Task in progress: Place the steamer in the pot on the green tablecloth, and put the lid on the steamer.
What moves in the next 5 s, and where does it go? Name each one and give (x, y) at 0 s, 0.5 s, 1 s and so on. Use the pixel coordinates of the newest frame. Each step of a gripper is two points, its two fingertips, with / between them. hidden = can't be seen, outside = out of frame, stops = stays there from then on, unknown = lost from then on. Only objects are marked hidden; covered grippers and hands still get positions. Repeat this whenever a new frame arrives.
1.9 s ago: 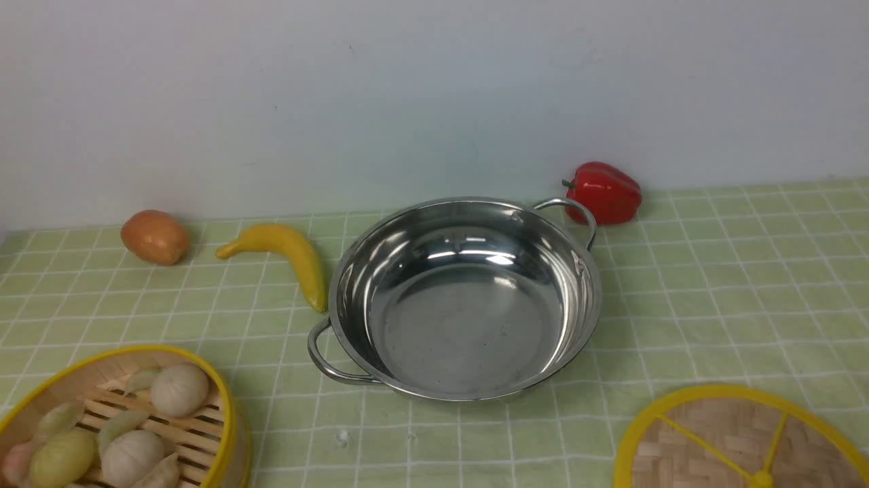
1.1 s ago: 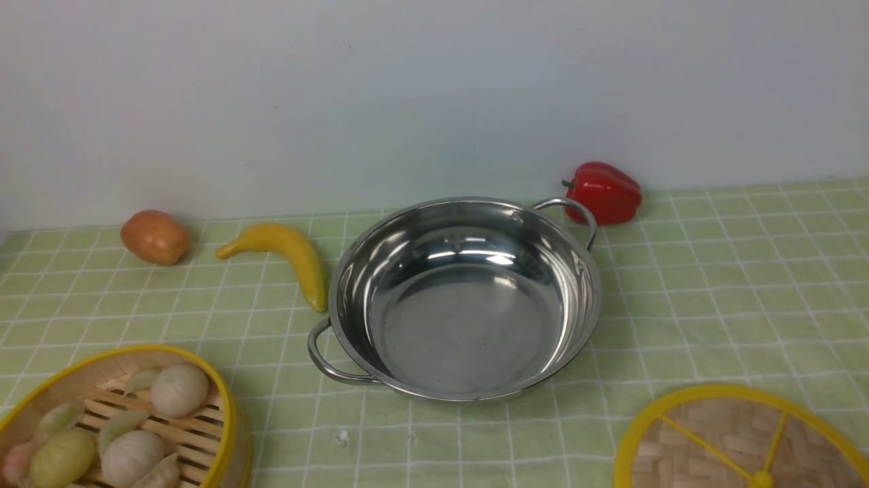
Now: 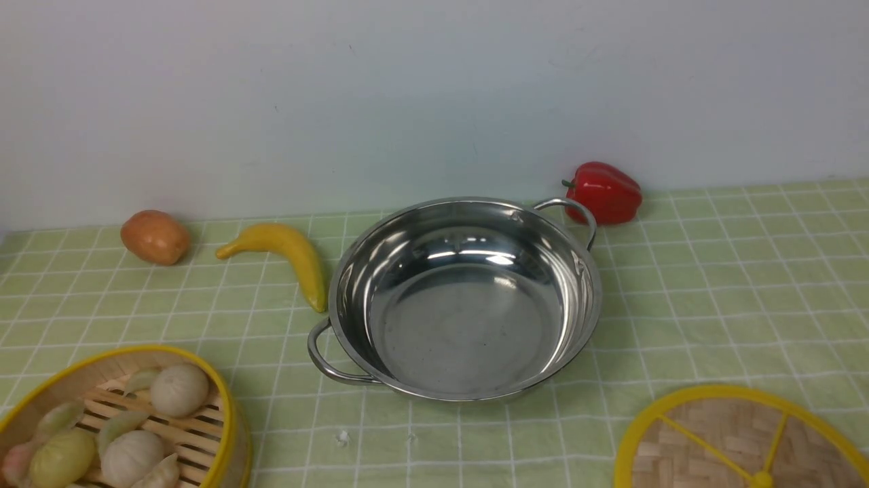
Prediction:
bamboo steamer with dumplings: (114, 451) (114, 451) (114, 451) (114, 451) (114, 451) (114, 451) (113, 450) (107, 432) (156, 243) (379, 227) (455, 266)
robot's left gripper: outside outside outside outside (144, 447)/(181, 470) (189, 467)/(223, 486) outside outside (198, 292)/(203, 295) (440, 292)/(442, 297) (484, 338)/(486, 343)

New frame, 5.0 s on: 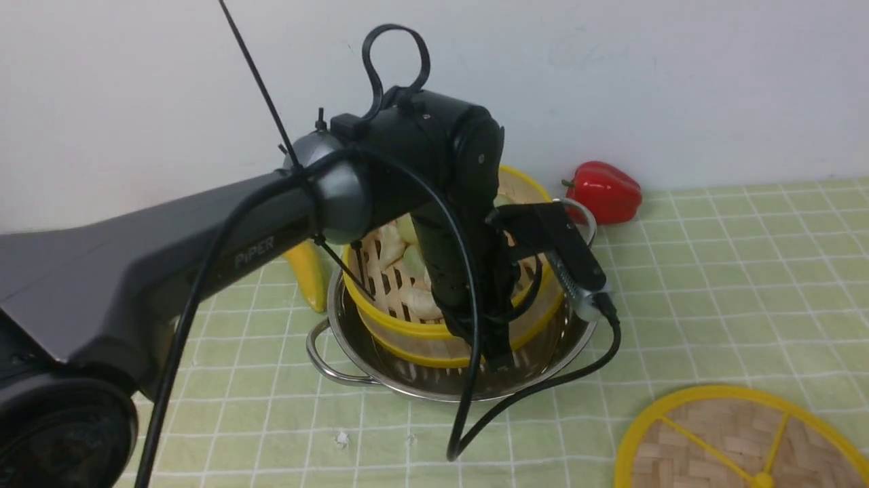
bamboo steamer with dumplings: (455, 266) (459, 286) (466, 297) stops
robot's left gripper: (484, 338)/(486, 343) (487, 356)/(489, 361) (482, 330)/(497, 370) (436, 125)/(461, 154) outside outside (100, 75)/(105, 77) outside/(4, 423) outside outside outside

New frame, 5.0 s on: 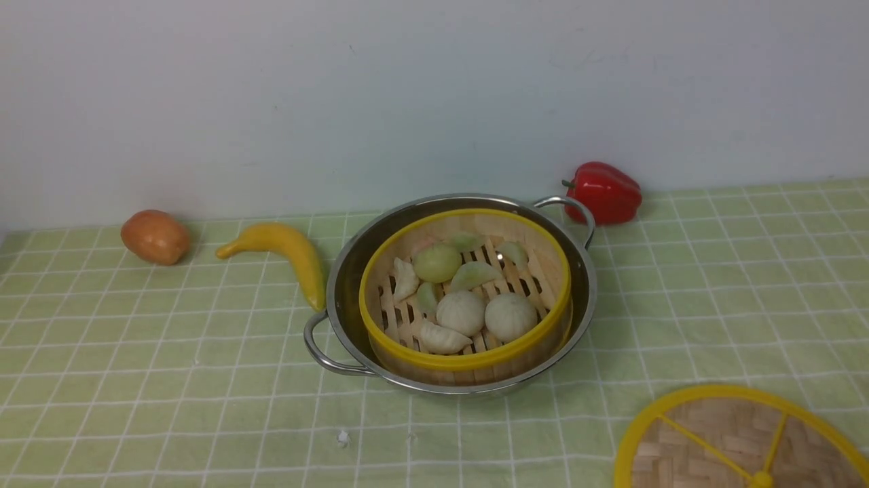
yellow-rimmed woven lid: (754, 481) (754, 481) (754, 481) (754, 481) (754, 481) (754, 481) (754, 481) (754, 457) (650, 312) (485, 236) (477, 252)
robot's right gripper: outside outside outside outside (794, 487)/(819, 473) (756, 477)/(782, 463) outside (759, 462)/(775, 455) (711, 321)/(726, 312) (512, 231)/(523, 220) (492, 245)/(501, 235)

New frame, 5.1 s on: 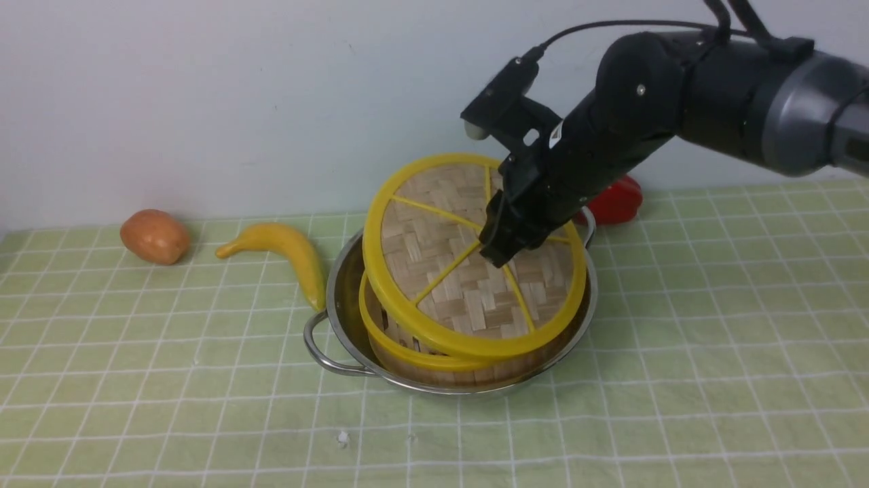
yellow-rimmed woven lid: (475, 255) (472, 252) (466, 262) (455, 262) (445, 262) (450, 262) (459, 263) (460, 280) stops
robot's right gripper: (490, 242)/(500, 232) (484, 235)/(494, 225) (474, 241)/(483, 231) (468, 251)/(476, 240) (450, 233)/(458, 222) (466, 222)/(474, 210) (463, 240)/(471, 229) (458, 253)/(465, 242) (451, 254)/(463, 238) (493, 75)/(519, 53) (488, 48)/(489, 48)

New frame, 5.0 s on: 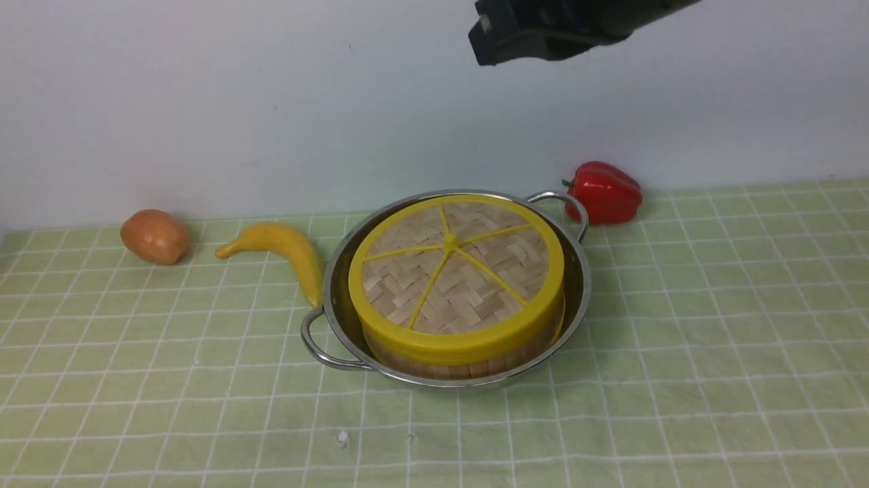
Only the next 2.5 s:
robot's right gripper: (488, 48)/(489, 48) (714, 314)/(719, 311) outside outside outside outside

